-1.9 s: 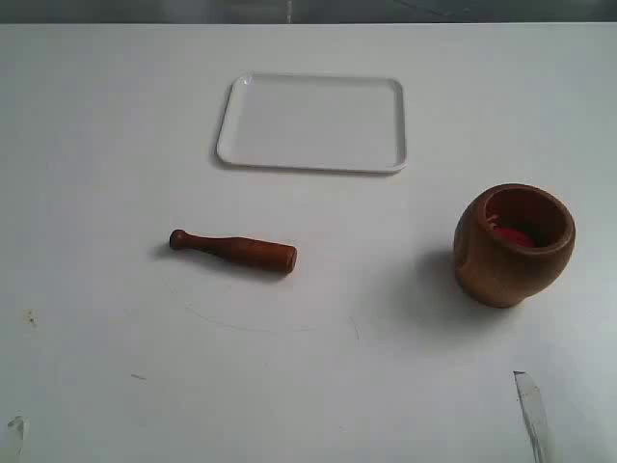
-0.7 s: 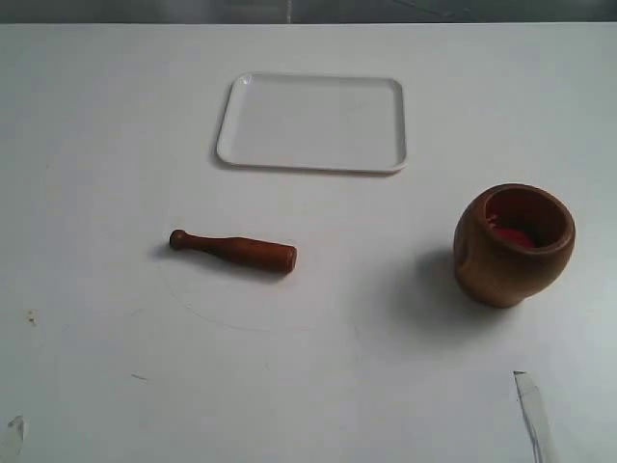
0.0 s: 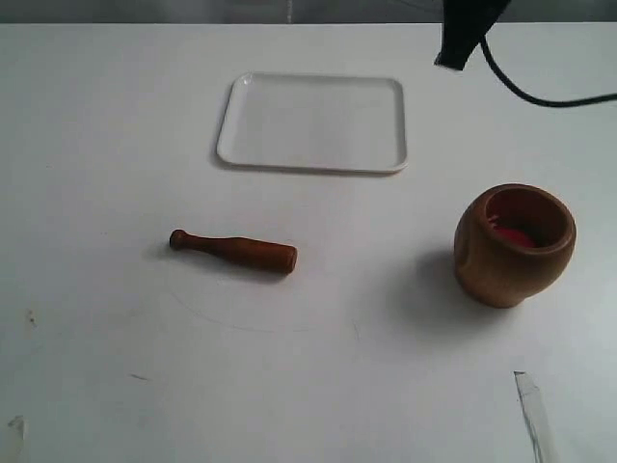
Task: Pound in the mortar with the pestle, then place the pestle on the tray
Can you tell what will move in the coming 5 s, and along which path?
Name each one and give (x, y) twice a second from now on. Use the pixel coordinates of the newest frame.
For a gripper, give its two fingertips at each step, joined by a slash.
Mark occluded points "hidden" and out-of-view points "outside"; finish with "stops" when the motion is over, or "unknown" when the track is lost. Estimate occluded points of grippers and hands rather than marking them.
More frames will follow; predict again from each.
brown wooden pestle: (236, 251) (236, 251) (236, 251) (236, 251) (236, 251) (236, 251) (210, 160) (234, 105) hidden hidden (563, 136)
robot's right gripper: outside (284, 166)/(285, 161) (196, 280)/(200, 227) (193, 260)/(201, 214) (189, 253)/(202, 210) (210, 263)/(220, 221) (174, 195)/(181, 175) (222, 57)/(240, 32) outside outside (571, 103)/(599, 98)

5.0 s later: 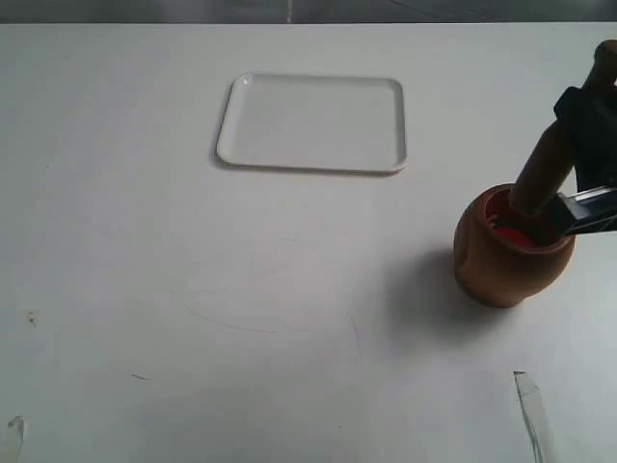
brown wooden pestle: (563, 136) (586, 145) (580, 142) (566, 137) (552, 132) (518, 177) (520, 179) (533, 154) (547, 146) (578, 110) (522, 176)
robot's right gripper: (571, 103)/(599, 98) (602, 104)/outside (559, 151)/(586, 148) (520, 160)/(545, 156) (554, 103)/(583, 97) (506, 152)/(531, 147) (531, 124)/(558, 118) (526, 131)/(552, 126) (541, 124)/(569, 118) (591, 74)/outside (517, 156)/(542, 150)

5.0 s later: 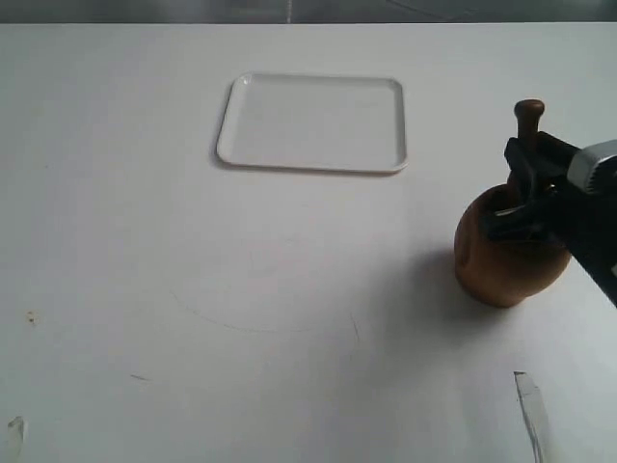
brown wooden pestle: (522, 176) (480, 118) (439, 60) (368, 70) (342, 98) (329, 115) (317, 128) (305, 142) (305, 150) stops
robot's right gripper: (517, 156)/(542, 150) (506, 14)/(534, 7) outside (334, 58)/(349, 49) (320, 81)/(334, 73) (360, 17)/(386, 2) outside outside outside outside outside

